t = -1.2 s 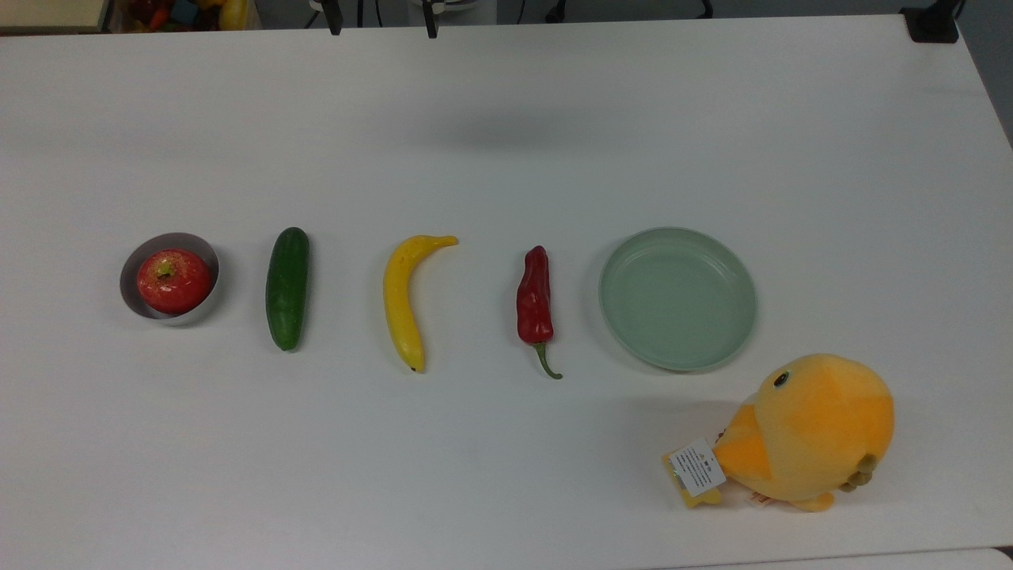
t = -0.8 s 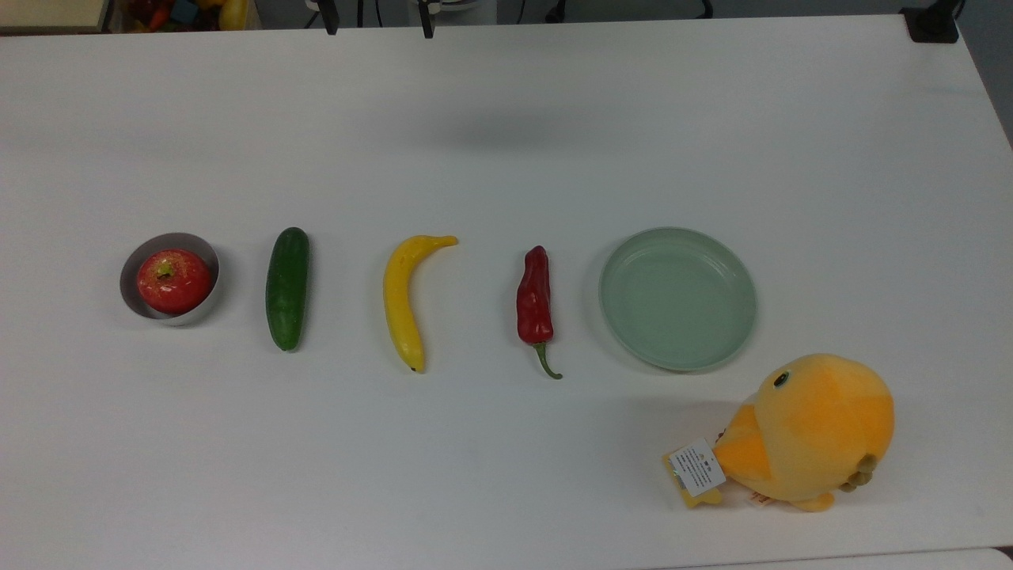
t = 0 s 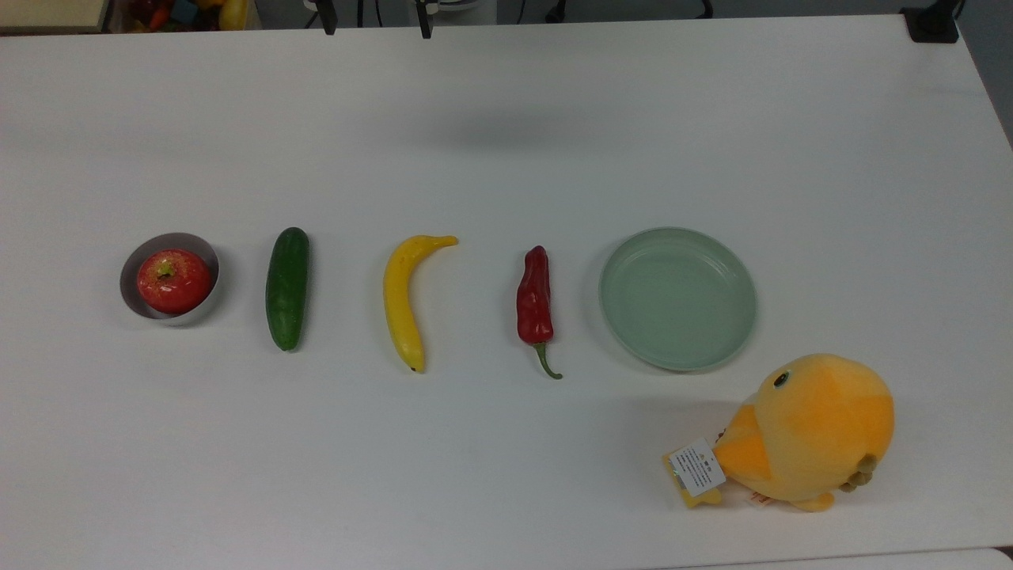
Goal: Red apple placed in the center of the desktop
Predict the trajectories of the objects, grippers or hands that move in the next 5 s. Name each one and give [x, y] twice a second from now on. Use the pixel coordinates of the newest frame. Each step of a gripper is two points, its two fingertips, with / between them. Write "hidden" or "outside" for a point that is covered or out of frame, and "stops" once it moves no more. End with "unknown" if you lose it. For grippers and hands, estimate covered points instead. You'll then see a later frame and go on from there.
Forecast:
red apple: [174, 282] [174, 282] [174, 282] [174, 282] [174, 282] [174, 282] [173, 282] [174, 282] [172, 281] [162, 272] [164, 235]
gripper: [334, 25]/[421, 27] [288, 47]/[376, 40] [144, 104]/[235, 105] [83, 205]/[170, 210] [107, 271]/[186, 276] [127, 275]/[202, 279] [137, 275]/[210, 278] [143, 277]/[206, 279] [143, 277]/[204, 279] [135, 274]/[197, 276] [117, 236]/[185, 238]

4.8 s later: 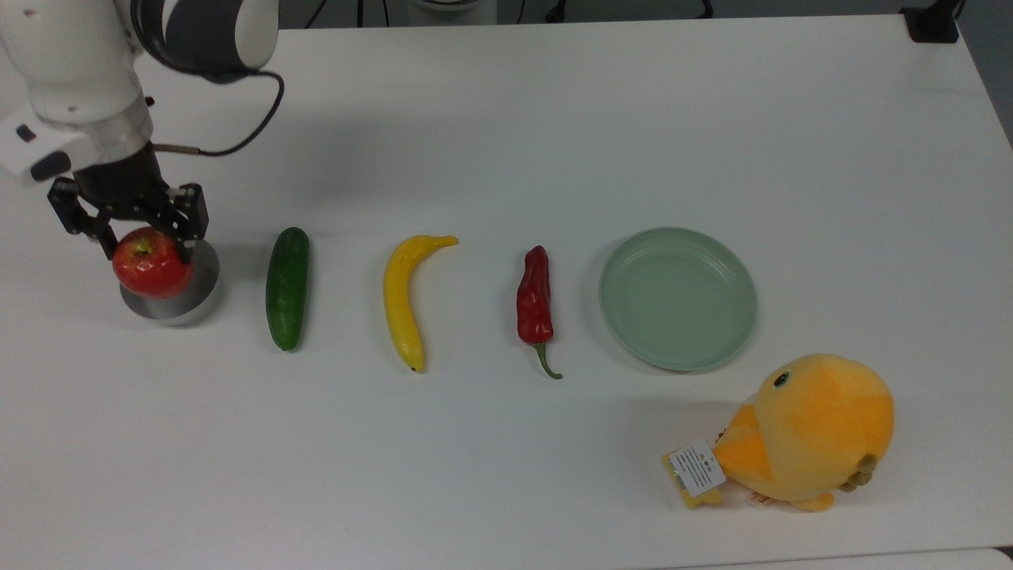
red apple: [154, 263] [193, 167] [337, 45] [403, 35] [398, 95] [394, 133] stops
gripper: [119, 257]/[185, 259] [154, 161]/[226, 157] [302, 46]/[365, 30] [371, 40]/[424, 19] [370, 94]/[422, 81] [367, 133]/[418, 123] [364, 131]/[418, 125] [353, 116]/[419, 111] [316, 40]/[397, 37] outside [358, 12]/[447, 13]

